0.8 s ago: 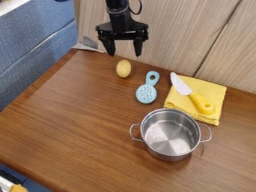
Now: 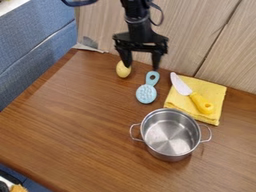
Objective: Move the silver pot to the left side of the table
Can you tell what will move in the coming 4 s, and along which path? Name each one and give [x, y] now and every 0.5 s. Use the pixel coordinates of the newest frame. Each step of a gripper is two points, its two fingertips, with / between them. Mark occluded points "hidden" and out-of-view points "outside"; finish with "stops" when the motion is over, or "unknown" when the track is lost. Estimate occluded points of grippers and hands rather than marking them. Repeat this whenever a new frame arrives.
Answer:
silver pot: [170, 134] [170, 134] [170, 134] [170, 134] [168, 132] [145, 120] [123, 108] [98, 104] [72, 105]
black robot gripper: [128, 67]/[155, 70] [143, 93]/[168, 100] [158, 119]/[180, 131] [173, 145]/[193, 162] [181, 154]/[188, 160] [161, 137]/[167, 141] [141, 120]/[146, 123] [117, 112]/[122, 115] [92, 111]/[97, 112]

